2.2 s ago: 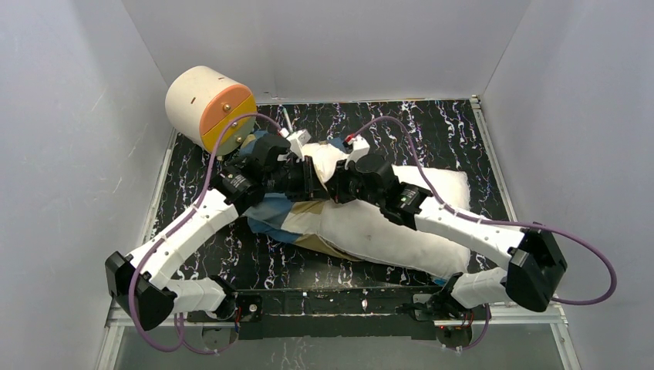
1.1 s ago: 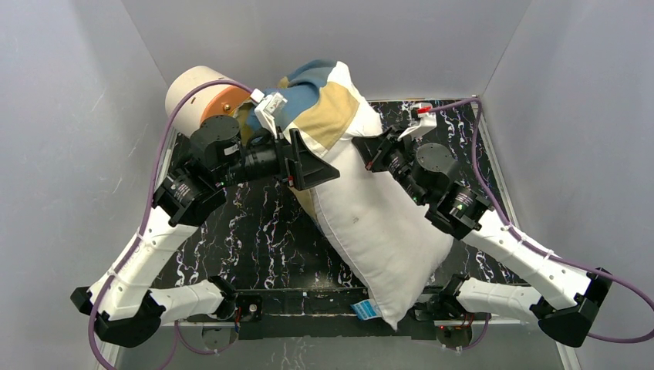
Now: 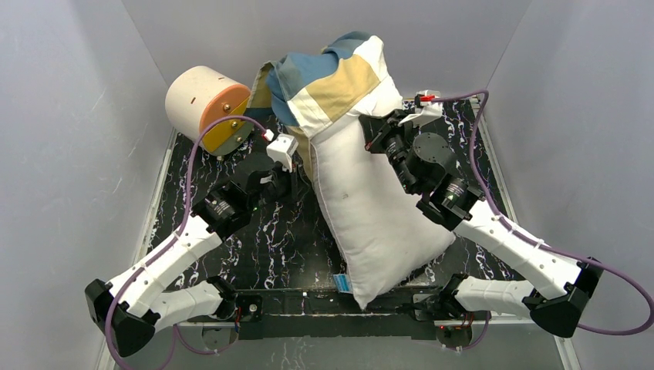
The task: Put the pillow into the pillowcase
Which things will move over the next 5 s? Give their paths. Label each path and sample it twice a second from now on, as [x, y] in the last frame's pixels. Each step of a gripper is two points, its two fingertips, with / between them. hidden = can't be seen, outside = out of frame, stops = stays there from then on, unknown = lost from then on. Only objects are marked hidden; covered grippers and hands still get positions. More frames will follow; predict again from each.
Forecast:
white pillow: [368, 180] [363, 179] [364, 169] [360, 165] [363, 197] [360, 218] [355, 225] [349, 230] [340, 232] [335, 231] [332, 231]
blue, tan and white pillowcase: [323, 90] [317, 87] [318, 71] [321, 61] [322, 97] [320, 134] [318, 145] stops
robot's left gripper: [304, 184]/[307, 186] [290, 191]/[311, 204] [296, 185]/[324, 200] [314, 189]/[315, 190] [308, 195]/[315, 201] [299, 200]/[308, 204] [300, 173]/[322, 180] [293, 169]/[317, 179] [289, 173]/[316, 180] [301, 195]/[309, 197] [293, 193]/[303, 195]
robot's right gripper: [363, 114]/[363, 114] [362, 104]/[362, 104] [359, 99]/[359, 99] [367, 82]/[367, 82] [362, 103]/[362, 103] [366, 159]/[375, 160] [382, 150]/[410, 153] [360, 202]/[368, 205] [341, 204]/[346, 210] [364, 187]/[380, 193] [375, 139]/[397, 133]

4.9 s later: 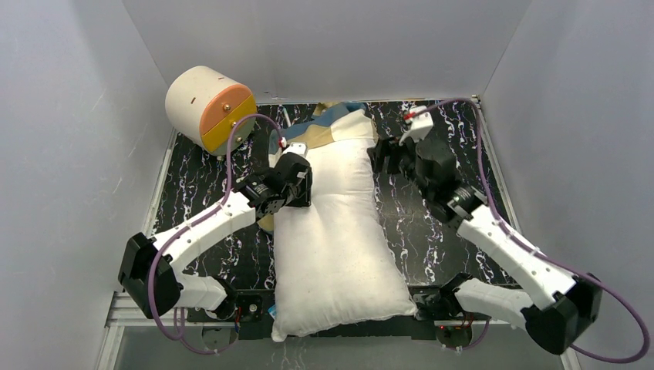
white pillow: [333, 231] [330, 230] [328, 229] [328, 229] [328, 229] [327, 230] [325, 231] [319, 235] stops
blue, tan and white pillowcase: [319, 141] [319, 140] [319, 139] [318, 138] [318, 138] [321, 139] [323, 140] [332, 144] stops
robot's left gripper: [294, 194]/[305, 196] [285, 191]/[295, 193] [282, 191]/[294, 194] [282, 191]/[293, 194] [281, 191]/[293, 194] [284, 195]/[296, 197] [286, 197]/[298, 198] [285, 198]/[297, 200] [313, 155]/[341, 164] [332, 188]/[334, 189] [326, 180]/[328, 181]
robot's right gripper: [370, 148]/[393, 143] [383, 144]/[392, 141] [371, 144]/[379, 138] [363, 137]/[368, 132] [366, 132]/[366, 132] [366, 150]/[366, 150] [371, 158]/[371, 158] [372, 165]/[372, 165] [363, 163]/[363, 163] [369, 168]/[371, 167] [371, 156]/[378, 151]

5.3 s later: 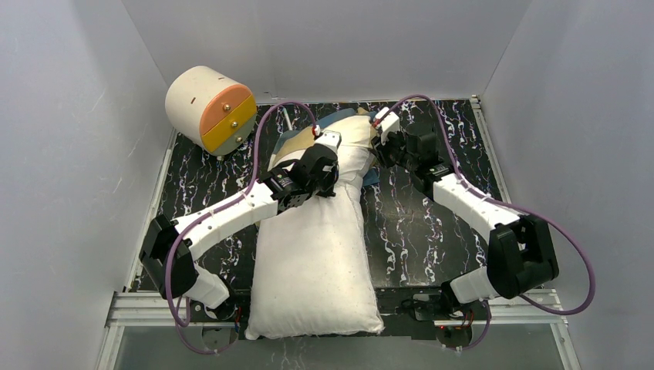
white pillow: [316, 234] [316, 234] [299, 226] [295, 225] [293, 225] [290, 221] [286, 204] [287, 201] [288, 199] [285, 198] [281, 197]
blue, tan and white pillowcase: [329, 143] [327, 141] [334, 141] [334, 143] [332, 145] [337, 148] [358, 151] [355, 152] stops
robot's left gripper: [326, 180]/[328, 181] [326, 180]/[328, 181] [310, 167]/[313, 167] [308, 167]/[311, 167] [300, 167]/[303, 167] [300, 163]/[302, 163] [295, 154]/[298, 153] [298, 150]/[300, 149] [299, 150]/[301, 149] [299, 148]/[301, 147] [290, 141]/[292, 140]
robot's right gripper: [371, 148]/[377, 143] [363, 137]/[364, 136] [358, 155]/[358, 155] [344, 159]/[344, 159] [326, 166]/[326, 166] [327, 162]/[327, 162] [313, 167]/[313, 167] [347, 191]/[359, 187] [369, 171]/[383, 170] [365, 159]/[365, 159] [333, 167]/[333, 167]

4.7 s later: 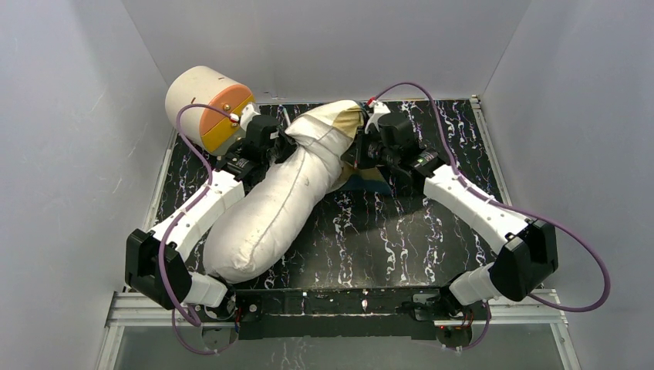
white pillow: [283, 196] [280, 198] [278, 195] [278, 195] [274, 182] [276, 182] [282, 190] [287, 199] [299, 215] [314, 230] [315, 231]
blue, tan and white pillowcase: [352, 144] [356, 151] [366, 149] [366, 147] [374, 135] [374, 153] [380, 164] [386, 175] [393, 190] [400, 204] [401, 205]
robot's left gripper: [293, 143]/[295, 142] [288, 142]/[290, 140] [282, 128]/[312, 135] [306, 150]/[311, 153] [305, 122]/[308, 122] [311, 137]/[314, 136] [316, 146]/[319, 146] [322, 150]/[329, 149] [308, 152]/[330, 153] [320, 196]/[346, 202] [335, 194]/[337, 194]
robot's right gripper: [341, 157]/[341, 157] [331, 186]/[331, 186] [330, 165]/[330, 165] [329, 160]/[329, 160] [314, 160]/[314, 160] [313, 169]/[319, 169] [356, 149]/[373, 150] [348, 135]/[360, 136] [367, 174]/[376, 172] [388, 192]/[399, 190] [381, 176]/[392, 173]

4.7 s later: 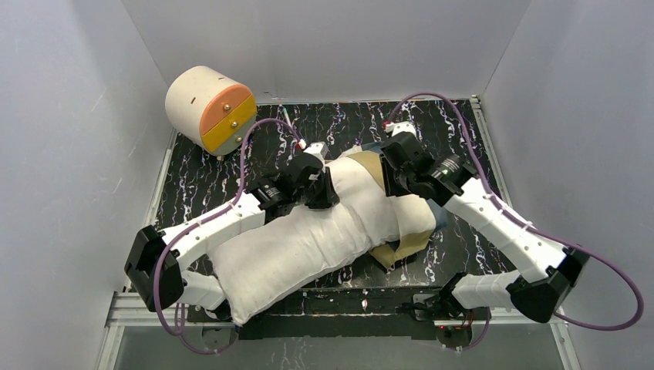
blue, tan and white pillowcase: [401, 204] [402, 205] [402, 206] [393, 186] [390, 171] stops
robot's left gripper: [333, 198]/[336, 199] [335, 192]/[337, 192] [335, 188]/[337, 189] [335, 174]/[337, 174] [335, 188]/[338, 188] [303, 163]/[330, 162] [303, 173]/[314, 172] [309, 174]/[311, 174] [309, 168]/[311, 168] stops
robot's right gripper: [389, 185]/[401, 183] [375, 174]/[386, 170] [376, 170]/[376, 170] [333, 170]/[333, 170] [361, 180]/[361, 180] [361, 151]/[371, 149] [332, 134]/[343, 129] [336, 147]/[344, 142] [331, 140]/[331, 140] [341, 146]/[349, 139] [329, 138]/[329, 138]

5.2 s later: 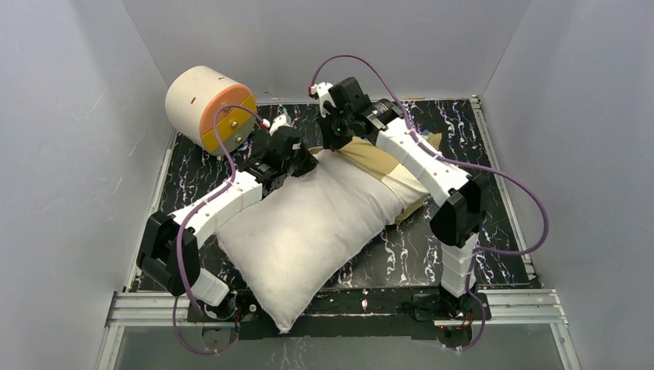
white pillow: [312, 227] [306, 217] [306, 212] [308, 209] [310, 206] [311, 201] [318, 190] [326, 177] [321, 181] [321, 174] [323, 167]
blue, tan and white pillowcase: [389, 173] [379, 159] [364, 150] [361, 146] [364, 145] [369, 143] [389, 160] [412, 179] [419, 193] [417, 189] [415, 182]
robot's left gripper: [312, 161]/[314, 160] [302, 149]/[304, 148] [317, 154]/[344, 162] [341, 175]/[367, 193] [352, 177]/[354, 178] [350, 165]/[352, 166] [350, 149]/[352, 149] [355, 145]/[357, 145] [352, 141]/[368, 134] [309, 137]/[339, 151] [322, 175]/[344, 193]
robot's right gripper: [323, 147]/[323, 147] [311, 137]/[313, 136] [369, 162]/[384, 159] [397, 186]/[410, 184] [390, 182]/[399, 179] [384, 172]/[384, 172] [360, 177]/[360, 177] [369, 155]/[369, 155] [365, 141]/[365, 141] [367, 124]/[367, 124] [368, 120]/[368, 120]

